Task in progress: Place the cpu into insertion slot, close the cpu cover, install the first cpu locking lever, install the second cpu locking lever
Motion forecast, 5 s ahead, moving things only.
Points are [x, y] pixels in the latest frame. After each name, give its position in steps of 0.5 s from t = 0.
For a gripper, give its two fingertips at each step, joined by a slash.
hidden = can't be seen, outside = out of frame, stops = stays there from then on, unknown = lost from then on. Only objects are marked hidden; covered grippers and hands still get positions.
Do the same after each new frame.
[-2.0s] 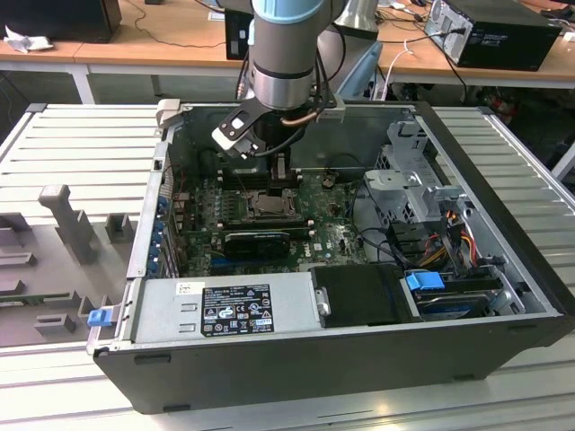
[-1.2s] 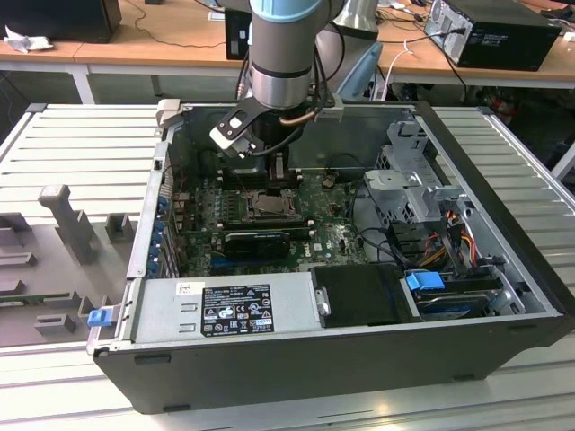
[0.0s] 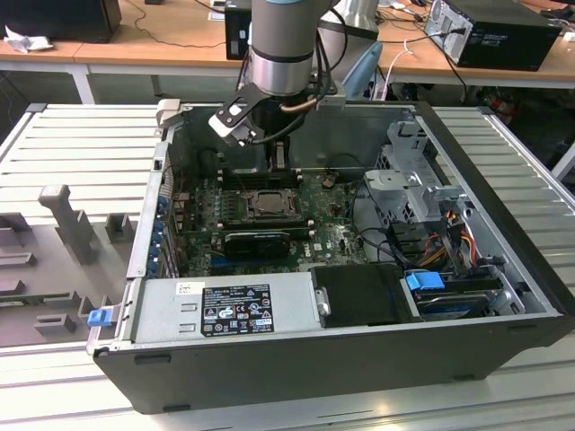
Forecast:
gripper: [274, 188]/[274, 188] [274, 182]/[274, 181] [275, 175]/[275, 175] stops

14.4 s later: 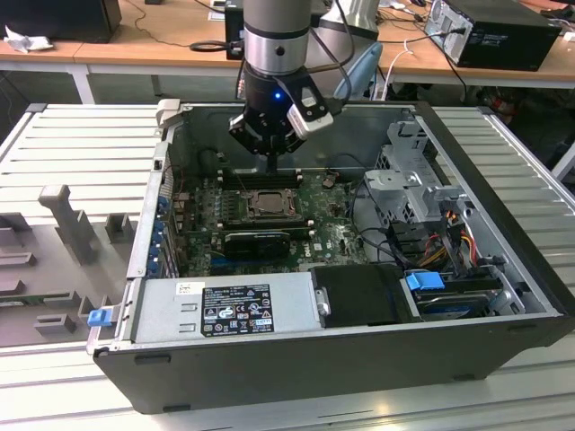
gripper: [272, 173]/[271, 173] [270, 173]/[270, 173] [263, 173]/[263, 173] [259, 174]/[259, 174] [256, 174]/[255, 174] [246, 176]/[246, 176] [240, 177]/[239, 177] [238, 177]/[237, 178] [235, 178]/[235, 178] [232, 179]/[232, 179] [228, 179]/[227, 179]

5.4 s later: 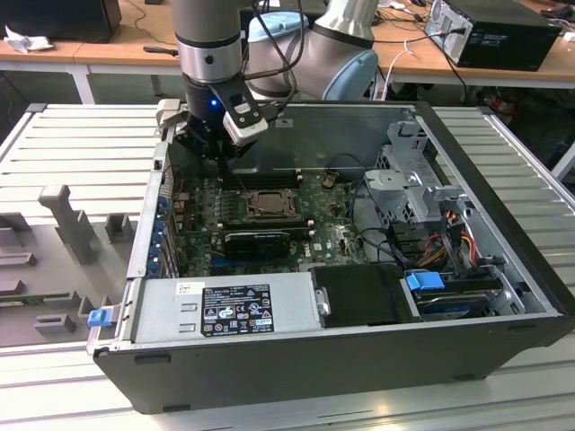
metal CPU locking lever: [239, 180] [239, 180] [239, 180] [239, 180] [241, 179] [243, 179] [245, 178] [249, 178] [253, 179] [257, 180] [262, 181]
gripper: [224, 177]/[224, 177] [224, 174]/[224, 174] [224, 174]/[224, 174] [225, 174]/[224, 174] [229, 174]/[228, 174] [234, 174]/[234, 174] [239, 174]/[239, 174] [244, 173]/[244, 173] [247, 173]/[247, 173] [252, 173]/[252, 173] [257, 173]/[257, 173]

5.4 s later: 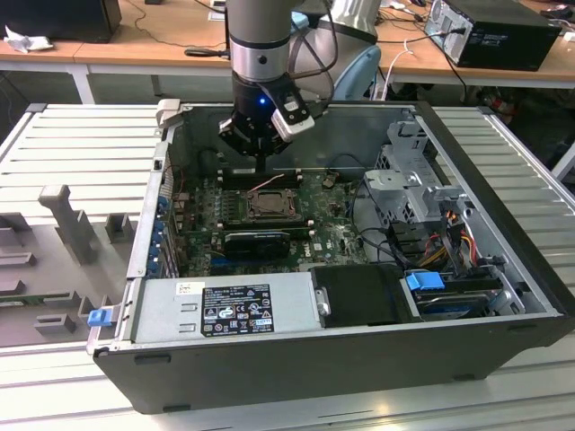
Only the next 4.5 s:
gripper: [261, 173]/[261, 173] [267, 172]/[267, 172] [270, 173]/[269, 173] [271, 176]/[270, 176] [272, 178]/[271, 178] [272, 179]/[272, 179] [274, 177]/[274, 177] [276, 179]/[275, 179] [276, 183]/[276, 183] [276, 185]/[276, 185]

